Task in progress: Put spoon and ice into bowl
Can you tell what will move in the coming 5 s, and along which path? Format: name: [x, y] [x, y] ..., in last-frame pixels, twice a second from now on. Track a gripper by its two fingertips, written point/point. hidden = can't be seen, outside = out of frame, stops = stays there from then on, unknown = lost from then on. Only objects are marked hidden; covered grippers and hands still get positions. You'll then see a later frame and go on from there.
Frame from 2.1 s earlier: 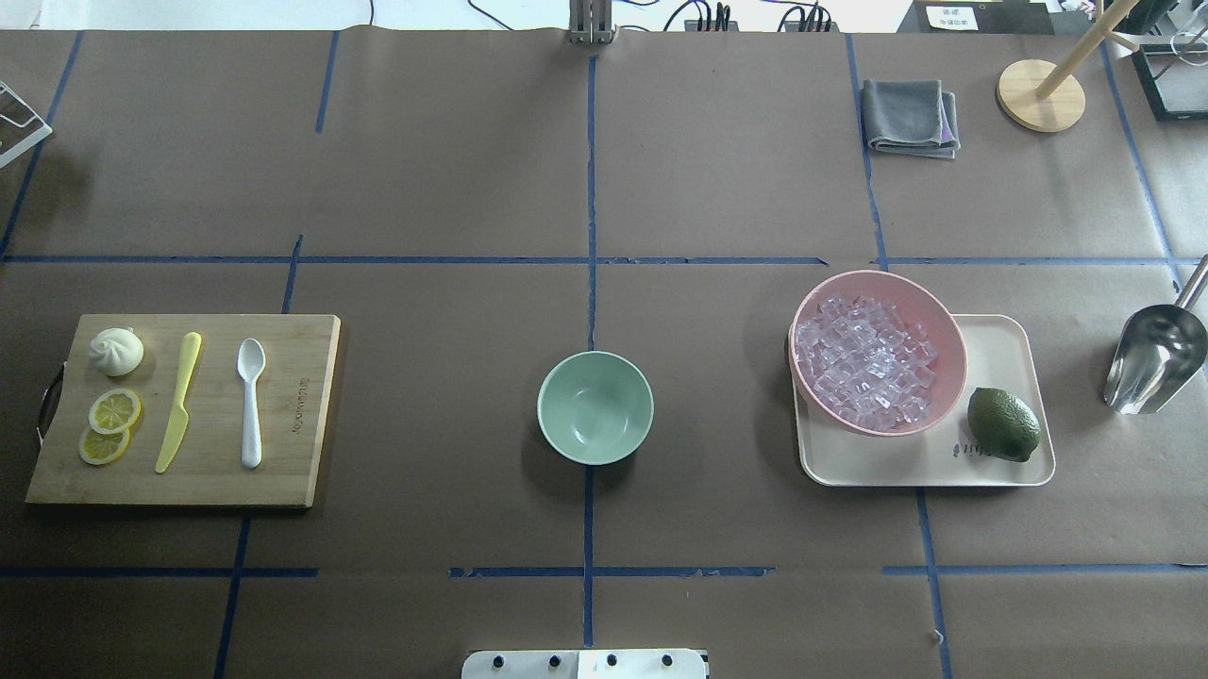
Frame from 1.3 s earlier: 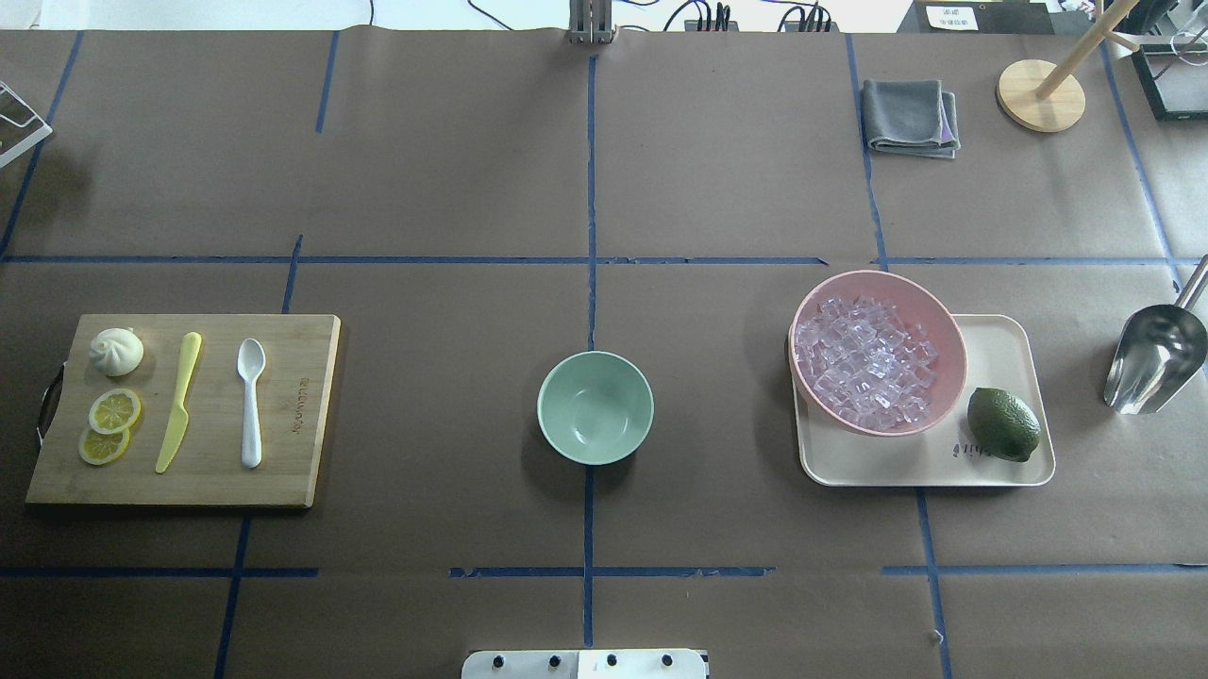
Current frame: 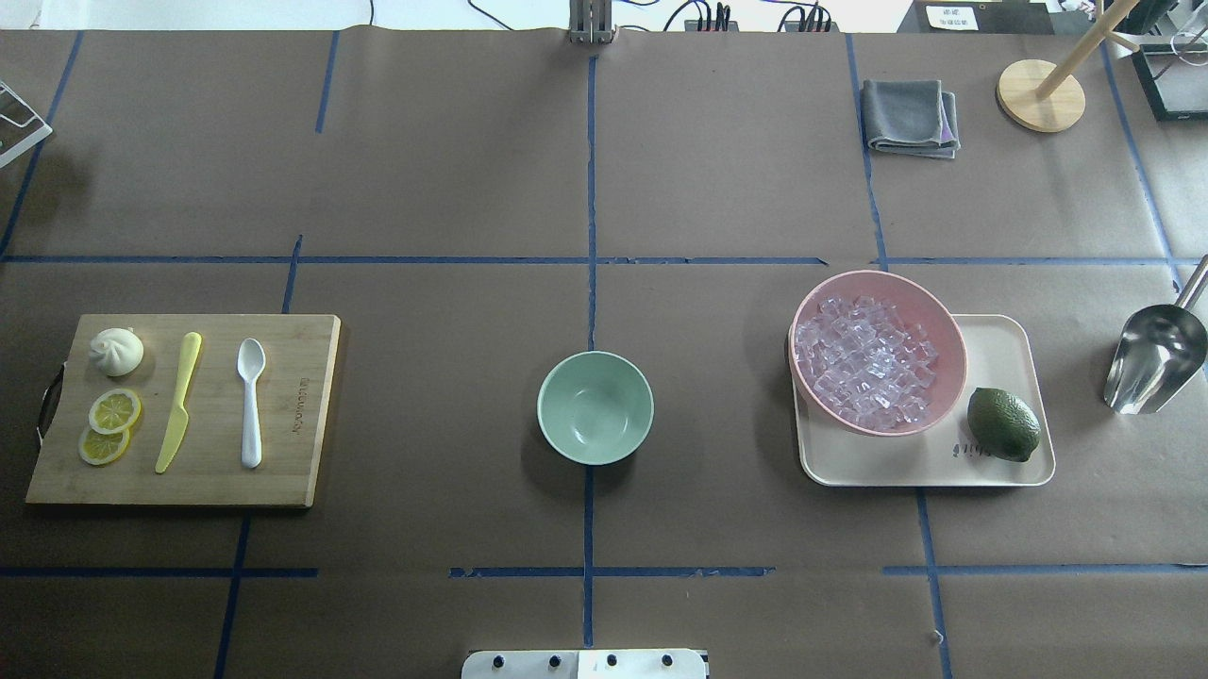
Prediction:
white plastic spoon: [251, 400] [251, 400] [251, 400] [251, 400] [251, 400] [251, 400] [251, 400] [251, 400] [251, 400] [254, 407] [285, 401]
robot's left gripper: outside [8, 292]/[89, 282] [132, 347]/[210, 331] [209, 384]/[282, 369] [225, 395]/[290, 383] [227, 399]/[285, 388] [227, 401]/[281, 391] [232, 401]/[279, 392] [240, 400]/[274, 393] [251, 416]/[263, 413] [266, 412]/[278, 409]
robot's right gripper: outside outside outside outside outside outside outside [1203, 196]/outside [1198, 187]/outside [1199, 185]/outside [1153, 188]/outside

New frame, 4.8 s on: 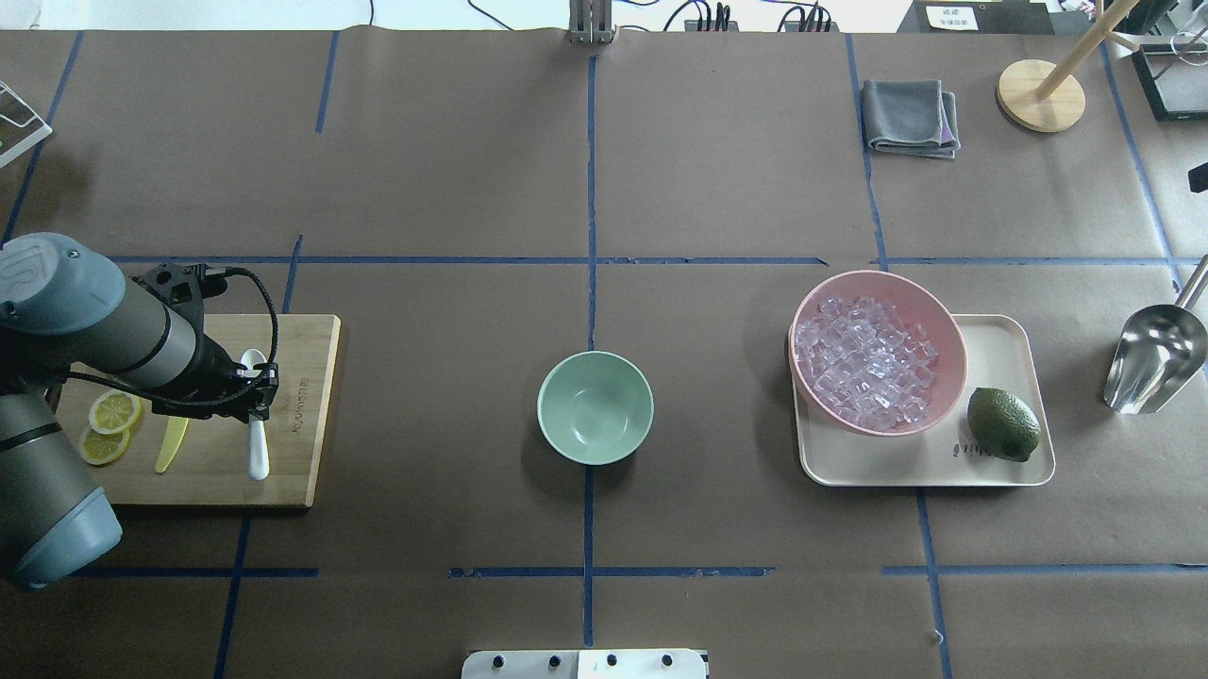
white plastic spoon: [257, 411] [324, 386] [458, 399] [559, 427] [602, 419] [606, 425] stops
robot's left gripper: [256, 416]/[268, 414] [316, 390]/[329, 387] [449, 393]/[462, 388] [555, 420]/[567, 415] [595, 412]/[607, 407] [566, 411]/[620, 389] [457, 366]/[535, 333] [301, 319]/[386, 295] [223, 297]/[310, 277] [211, 295]/[298, 274] [205, 295]/[293, 274]
robot's right gripper: [1186, 185]/outside [1097, 190]/[1175, 208] [997, 195]/[1077, 211] [920, 224]/[1000, 239] [904, 235]/[984, 249] [894, 244]/[975, 258] [858, 276]/[937, 288] [838, 304]/[916, 311] [837, 317]/[913, 330] [843, 332]/[918, 346] [845, 354]/[920, 367]

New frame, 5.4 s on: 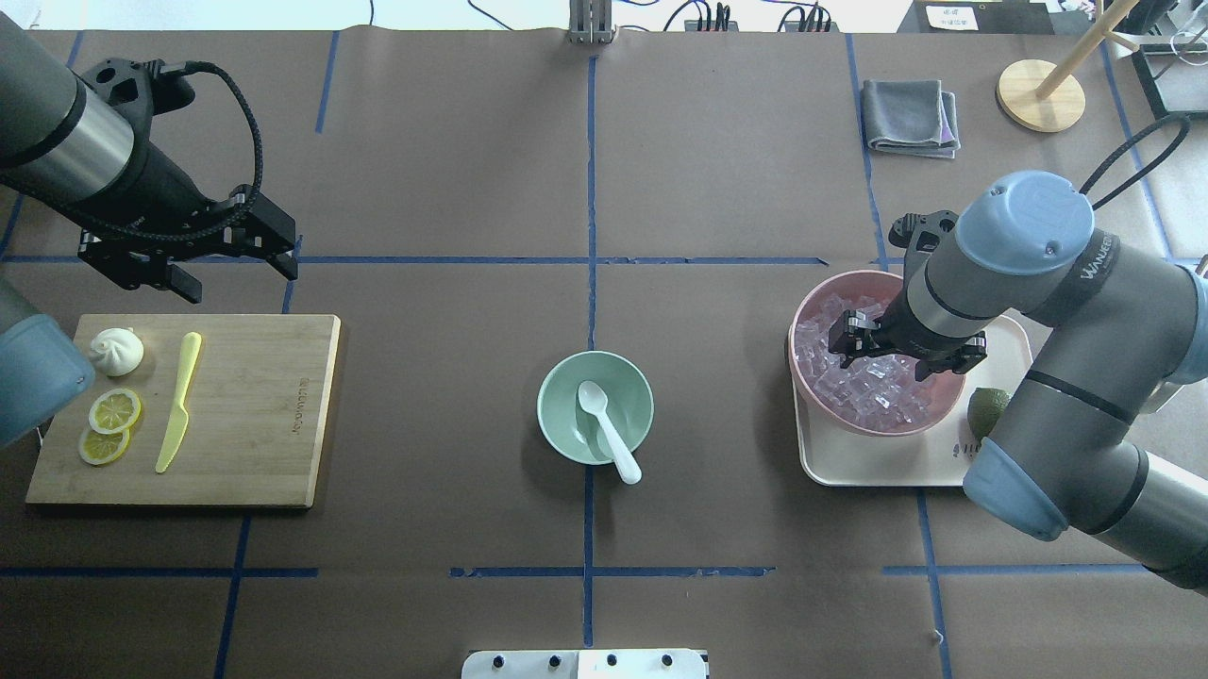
clear ice cube: [876, 368] [877, 367] [856, 360] [758, 363] [642, 388] [587, 401] stops
robot's left gripper: [204, 294]/[292, 273] [204, 294]/[291, 272] [193, 296]/[281, 274] [87, 293]/[176, 285] outside/[65, 294] outside/[33, 291] outside/[21, 298] outside outside outside outside
robot's right gripper: [844, 360]/[918, 372] [867, 367]/[887, 370] [852, 355]/[871, 358] [746, 357]/[764, 358] [638, 388]/[657, 387] [587, 396]/[611, 395] [558, 390]/[632, 385] [646, 332]/[727, 329] [829, 269]/[910, 256] [1049, 234]/[1126, 216] outside

